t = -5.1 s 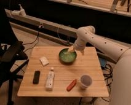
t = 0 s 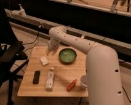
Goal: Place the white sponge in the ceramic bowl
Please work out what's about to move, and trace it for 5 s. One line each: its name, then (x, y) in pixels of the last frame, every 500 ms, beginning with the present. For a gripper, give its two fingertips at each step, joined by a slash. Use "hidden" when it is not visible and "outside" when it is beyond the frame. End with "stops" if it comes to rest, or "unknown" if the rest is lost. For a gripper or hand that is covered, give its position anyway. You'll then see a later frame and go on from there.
robot's right gripper: (48, 56)/(55, 55) (47, 56)/(54, 55) (47, 58)/(54, 56) (43, 58)/(51, 56) (45, 59)/(52, 58) (44, 61)/(51, 60) (43, 61)/(51, 59) (41, 61)/(52, 58) (39, 60)/(50, 58) (42, 60)/(48, 59) (40, 61)/(47, 59)

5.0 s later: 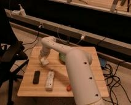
white sponge: (44, 61) (44, 61) (43, 62) (43, 62) (42, 62) (42, 63) (42, 63) (41, 63) (41, 64) (40, 64) (40, 64)
robot's right gripper: (40, 61)/(47, 59) (39, 60)/(50, 58) (40, 59)/(51, 57) (40, 61)/(50, 60) (42, 61)/(48, 60) (42, 62)/(48, 61) (43, 62)/(46, 61) (42, 61)/(46, 61) (42, 62)/(46, 62) (42, 62)/(45, 61) (42, 63)/(45, 62)

